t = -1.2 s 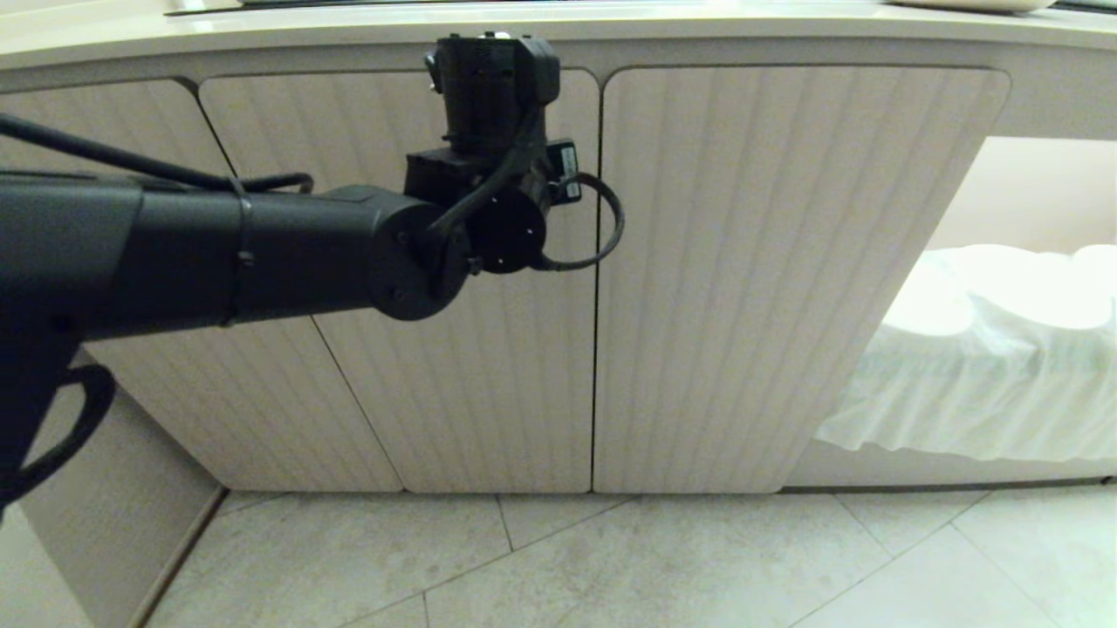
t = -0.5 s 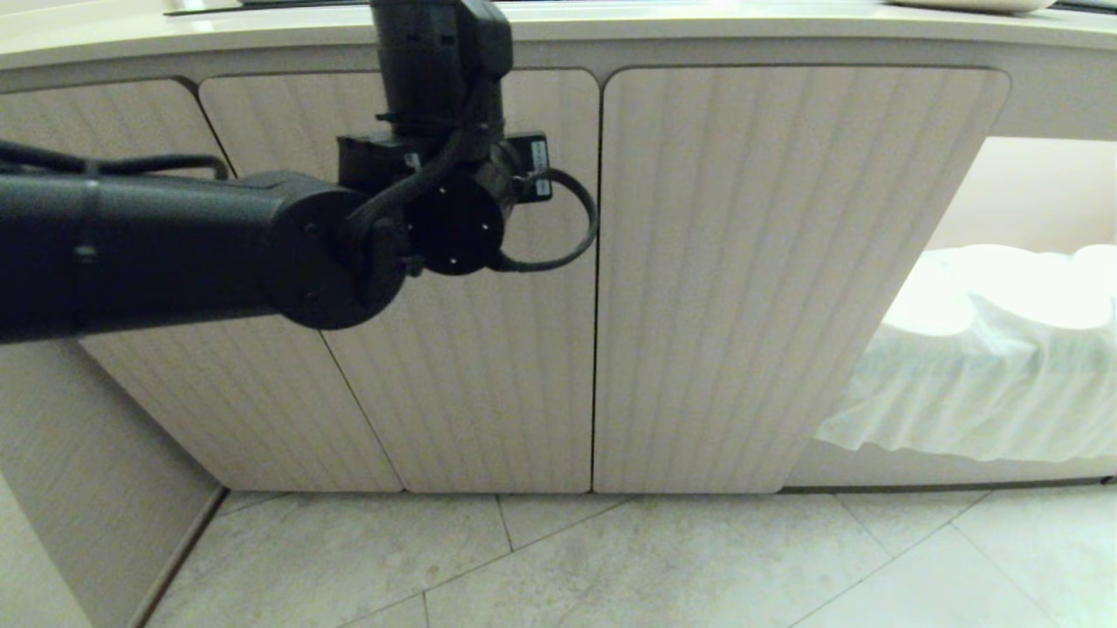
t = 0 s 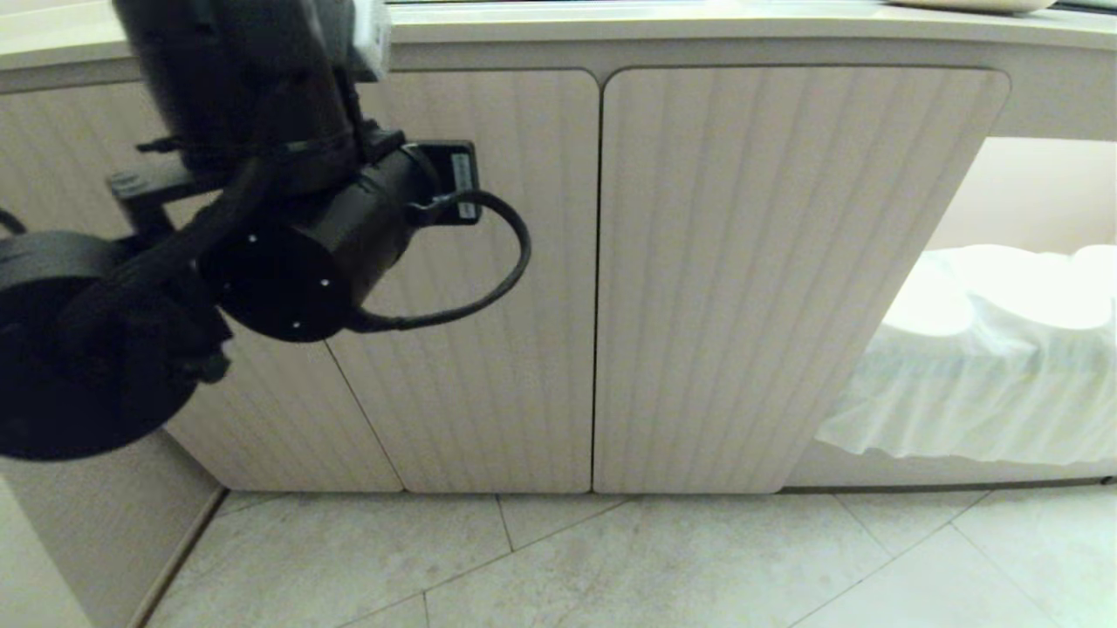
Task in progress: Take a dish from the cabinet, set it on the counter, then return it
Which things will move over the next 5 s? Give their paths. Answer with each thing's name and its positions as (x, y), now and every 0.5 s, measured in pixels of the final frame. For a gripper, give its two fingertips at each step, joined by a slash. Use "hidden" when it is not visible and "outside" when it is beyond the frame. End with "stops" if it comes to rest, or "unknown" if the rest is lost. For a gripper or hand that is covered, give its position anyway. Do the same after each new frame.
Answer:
robot's left gripper: (417, 155)/(420, 155) (336, 145)/(340, 145) (188, 203)/(192, 204) (90, 395)/(94, 396) (34, 558)/(39, 559) outside outside outside stops

